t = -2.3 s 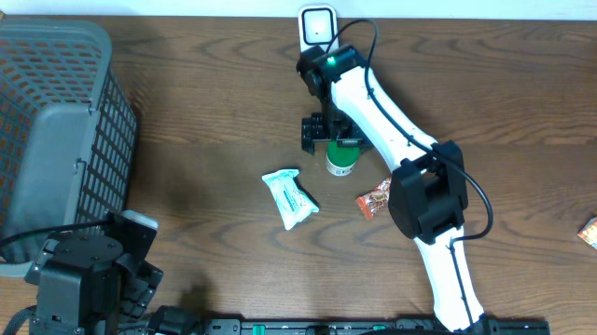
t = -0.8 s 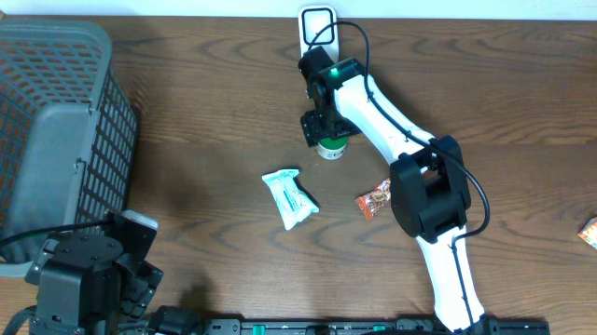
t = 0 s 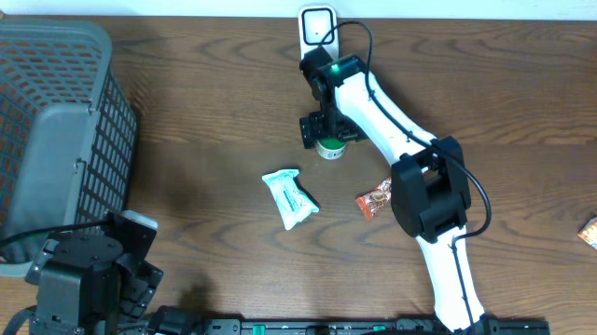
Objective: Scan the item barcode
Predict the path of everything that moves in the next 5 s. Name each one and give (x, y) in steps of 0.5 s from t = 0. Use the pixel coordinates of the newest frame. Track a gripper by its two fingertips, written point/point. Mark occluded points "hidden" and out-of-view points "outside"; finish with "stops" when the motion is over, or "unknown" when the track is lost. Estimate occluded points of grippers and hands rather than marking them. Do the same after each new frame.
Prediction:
white bottle with green cap: (331, 142) (331, 142) (337, 154) (334, 168) (329, 170) (326, 171) hidden hidden hidden hidden hidden
robot's right gripper: (313, 146)/(354, 140) (314, 146)/(346, 143) (324, 158)/(350, 156) (316, 175)/(343, 175) (309, 176)/(336, 179) (308, 159)/(335, 160) (310, 60)/(340, 53) (296, 27)/(323, 18) (297, 13)/(324, 4) (311, 11)/(338, 3) (347, 27)/(376, 17)

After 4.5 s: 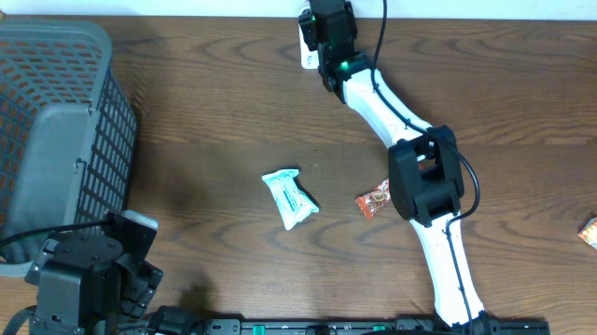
white bottle with green cap: hidden hidden hidden hidden (568, 164) (576, 172) stops
robot's right gripper: (311, 11)/(338, 3) (347, 27)/(376, 17) (512, 82)/(543, 94) (562, 131)/(587, 150) (557, 155)/(585, 176) (587, 155)/outside (567, 74)/outside (390, 129)/(439, 130) (337, 197)/(380, 183) (350, 206)/(389, 192) (357, 207)/(392, 193)

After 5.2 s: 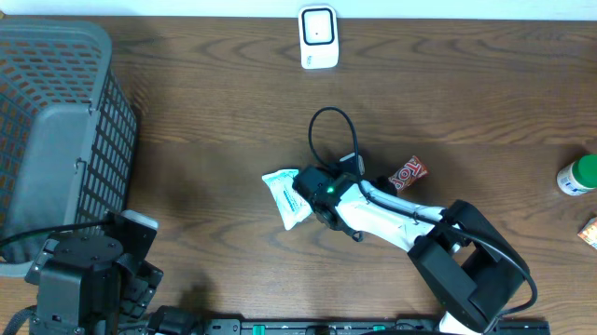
red snack bar: (392, 188) (394, 189) (396, 190) (396, 190) (396, 190) (396, 190) (396, 190) (396, 190) (388, 185) (390, 168) (403, 149)
robot's right gripper: (362, 203)/(393, 190) (392, 203)/(392, 203) (330, 196)/(330, 196) (339, 177)/(385, 174) (402, 152)/(436, 154) (402, 163)/(433, 161) (404, 171)/(434, 167) (408, 174)/(430, 171) (412, 173)/(418, 173) (406, 173)/(406, 173) (429, 139)/(429, 139)

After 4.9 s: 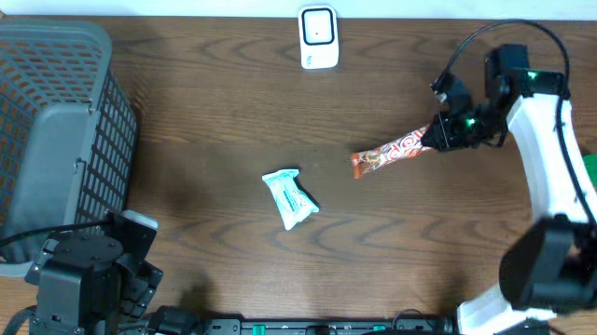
red snack bar: (396, 150) (424, 147) hidden (361, 179) (353, 183) (352, 184) hidden (350, 195) stops
robot's right gripper: (423, 141)/(423, 141) (437, 131)/(437, 131) (397, 147)/(397, 147) (332, 199)/(333, 198) (308, 189)/(317, 184) (337, 184)/(337, 184) (331, 200)/(331, 200) (337, 188)/(337, 188) (316, 162)/(361, 156) (321, 153)/(364, 160) (332, 168)/(356, 186)

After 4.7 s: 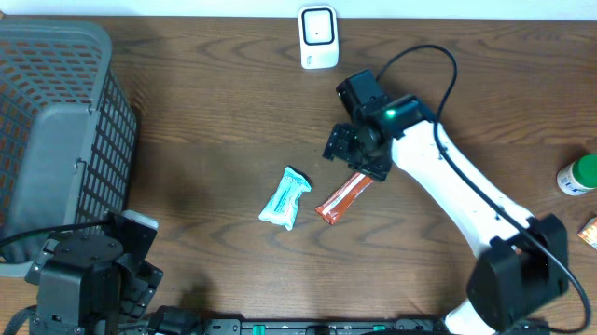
red snack bar: (350, 195) (350, 195) (349, 195) (343, 181) (350, 147) (344, 125) (298, 82) (291, 34) (312, 24) (316, 17) (319, 17)
robot's right gripper: (331, 155)/(362, 170) (335, 175)/(356, 192) (342, 179)/(356, 190) (348, 180)/(348, 180) (354, 129)/(354, 129) (348, 102)/(348, 102) (297, 75)/(297, 75) (293, 31)/(293, 31) (314, 21)/(314, 21) (316, 2)/(316, 2) (330, 6)/(330, 6)

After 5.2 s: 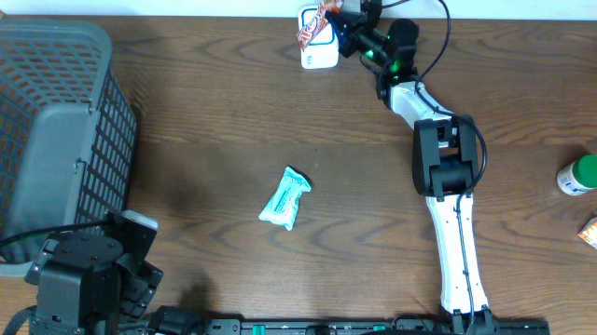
red snack bar: (319, 20) (328, 22) (344, 5) (390, 34) (491, 107) (547, 177) (545, 180) stops
robot's right gripper: (329, 13)/(329, 13) (341, 10)/(341, 10) outside outside (512, 86)/(512, 86) (557, 155)/(563, 156) (483, 101)/(532, 113) (329, 141)/(368, 143) (292, 201)/(330, 177) (289, 223)/(323, 195) (282, 218)/(311, 183)

